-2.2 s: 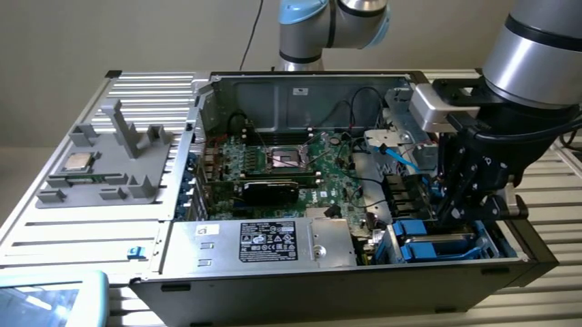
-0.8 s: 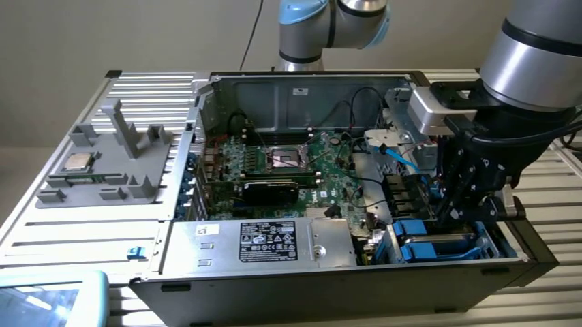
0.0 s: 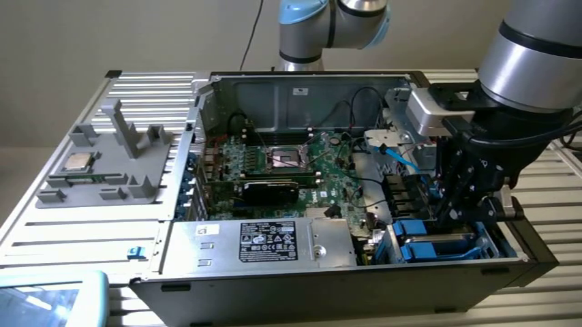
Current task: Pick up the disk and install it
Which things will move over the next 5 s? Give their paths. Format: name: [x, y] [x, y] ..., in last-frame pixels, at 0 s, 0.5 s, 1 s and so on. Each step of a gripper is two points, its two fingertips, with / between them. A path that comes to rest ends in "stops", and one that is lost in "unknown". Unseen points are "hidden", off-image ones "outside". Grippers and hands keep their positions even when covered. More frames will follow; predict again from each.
gripper: [445, 216]/[447, 220] [444, 215]/[446, 220] [444, 216]/[446, 220] [445, 216]/[447, 221] [447, 217]/[449, 222] [447, 218]/[449, 223] [446, 219]/[449, 223] [446, 219]/[449, 223] [446, 214]/[452, 224] [453, 207]/[459, 217] [467, 196]/[473, 206]

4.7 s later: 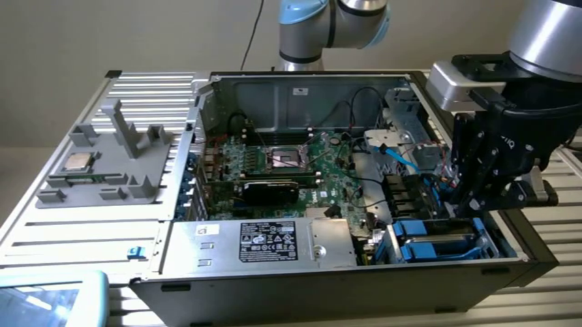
gripper: [459, 202]/[465, 213] [470, 191]/[477, 202] [476, 182]/[483, 193] [476, 179]/[484, 189] [476, 179]/[483, 189] [475, 179]/[483, 189] [475, 178]/[483, 188] [469, 174]/[476, 183] [456, 172]/[463, 182] [450, 176]/[456, 185] [448, 177]/[453, 186]

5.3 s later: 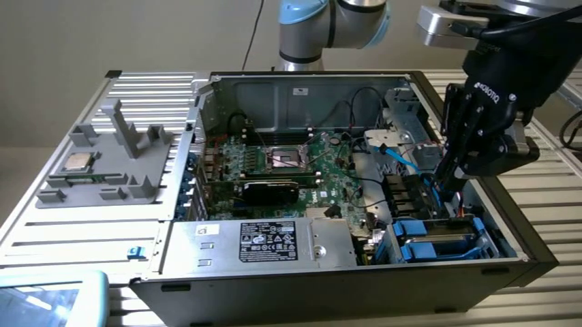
gripper: [446, 178]/[451, 187] [442, 179]/[446, 188] [440, 180]/[444, 189] [438, 182]/[443, 191] [438, 184]/[442, 193] [436, 186]/[441, 195] stops

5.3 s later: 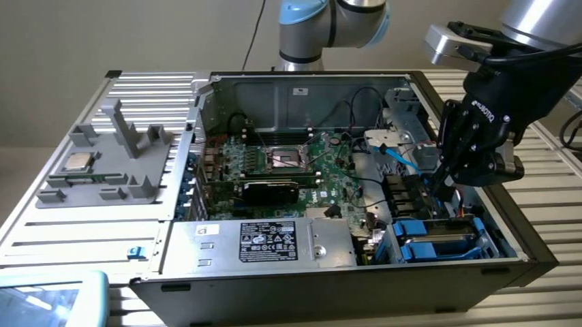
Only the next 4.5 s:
gripper: [438, 189]/[439, 192] [438, 189]/[439, 192] [438, 189]/[439, 192] [438, 189]/[439, 192] [438, 191]/[439, 195] [437, 194]/[439, 197] [436, 195]/[438, 198] [438, 201]/[439, 205] [438, 204]/[439, 208] [436, 206]/[438, 210]

